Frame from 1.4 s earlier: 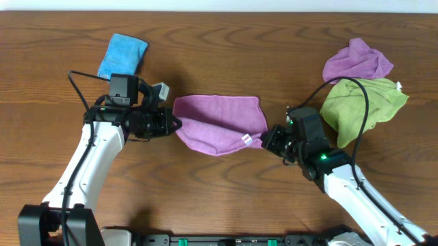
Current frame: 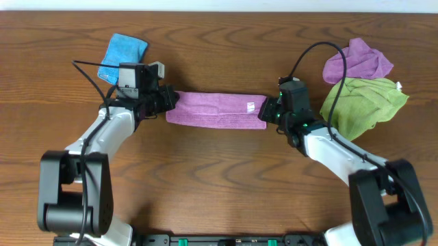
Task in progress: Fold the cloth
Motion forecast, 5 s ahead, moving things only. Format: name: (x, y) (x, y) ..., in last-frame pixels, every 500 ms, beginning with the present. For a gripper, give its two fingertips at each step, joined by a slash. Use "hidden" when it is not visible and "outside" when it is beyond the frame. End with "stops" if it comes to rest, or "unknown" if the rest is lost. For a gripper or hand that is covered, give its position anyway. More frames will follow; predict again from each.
robot's left gripper: (177, 96)/(177, 96) (178, 97)/(179, 97) (175, 97)/(180, 95) (184, 97)/(188, 96) (188, 81)/(191, 79) (175, 83)/(177, 82) (168, 95)/(173, 90) (164, 94)/(180, 87) (167, 98)/(184, 89) (171, 93)/(186, 84) (177, 95)/(191, 86)

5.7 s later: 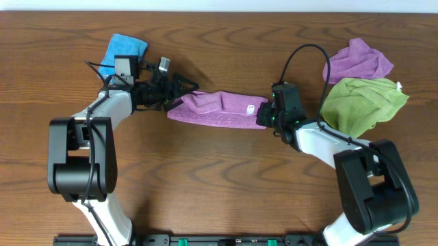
robot's left gripper: (188, 97)/(198, 86) (191, 89)/(198, 77) (196, 89)/(203, 77) (200, 96)/(210, 85) (184, 90)/(190, 77) (179, 89)/(182, 75) (175, 77)/(175, 63) (180, 70)/(179, 58) (195, 97)/(195, 97) (193, 110)/(194, 109) (192, 110)/(193, 110)
robot's right gripper: (262, 110)/(263, 110) (262, 111)/(263, 111) (262, 111)/(263, 111) (262, 111)/(263, 111) (263, 113)/(264, 113) (263, 113)/(264, 113) (263, 112)/(264, 113) (259, 111)/(266, 113) (255, 99)/(276, 105) (255, 108)/(277, 119) (253, 109)/(270, 119)

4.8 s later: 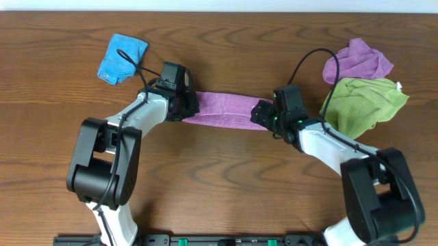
purple cloth with white tag: (222, 110) (222, 110) (211, 108) (201, 105) (195, 107) (192, 107) (188, 107) (183, 107) (179, 107) stops
robot's left gripper: (193, 110)/(193, 110) (192, 110)/(193, 110) (190, 111)/(190, 111) (190, 111)/(190, 111) (188, 112)/(189, 112) (170, 98)/(170, 98) (164, 98)/(164, 98) (158, 102)/(158, 102) (138, 101)/(139, 101) (128, 106)/(135, 101) (125, 118)/(149, 101)
robot's right gripper: (253, 110)/(272, 120) (255, 110)/(265, 115) (253, 99)/(253, 99) (219, 86)/(219, 86) (200, 95)/(200, 95) (194, 96)/(194, 96) (189, 97)/(189, 97) (172, 99)/(172, 99) (157, 108)/(167, 104) (152, 108)/(166, 101) (178, 110)/(208, 99)

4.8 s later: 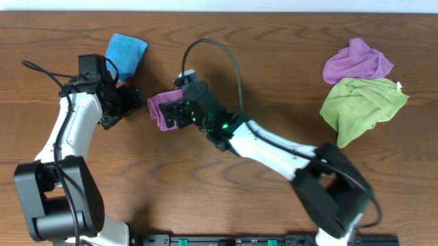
purple cloth with white tag: (178, 109) (179, 108) (180, 108) (180, 108) (180, 108) (180, 108) (180, 108) (181, 108) (171, 84) (153, 45) (121, 19)
robot's left gripper: (120, 117)/(145, 101) (130, 119)/(153, 101) (134, 118)/(156, 100) (141, 128)/(162, 109) (155, 122)/(175, 105) (158, 128)/(178, 110) (156, 128)/(176, 109) (159, 123)/(178, 105) (171, 95)/(172, 94) (139, 36)/(139, 36) (113, 18)/(114, 18)
robot's right gripper: (162, 105)/(191, 95) (212, 125)/(244, 113) (249, 155)/(281, 143) (263, 175)/(294, 169) (259, 177)/(289, 172) stops

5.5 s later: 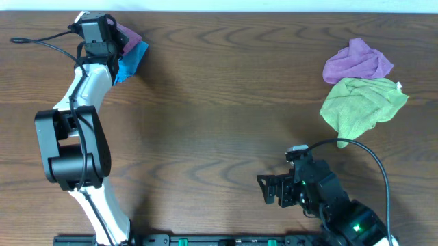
purple cloth with white tag: (118, 40) (119, 47) stops
robot's left gripper: (112, 35)/(112, 35) (113, 62)/(124, 50) (105, 76)/(124, 55) (92, 65)/(120, 47) (76, 92)/(112, 75) (72, 144)/(114, 132) (98, 151)/(135, 147) (115, 163)/(150, 168) (113, 170)/(147, 171) (114, 174)/(147, 174) (113, 174)/(147, 174)

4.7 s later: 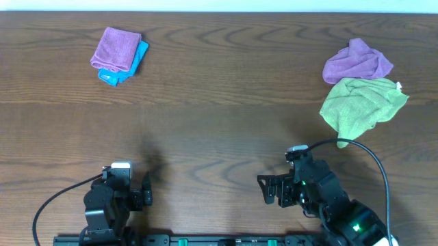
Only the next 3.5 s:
robot's right gripper: (259, 178)/(289, 173) (261, 175)/(292, 170) (292, 164)/(325, 163) (301, 171)/(336, 170) (304, 175)/(339, 174) stops

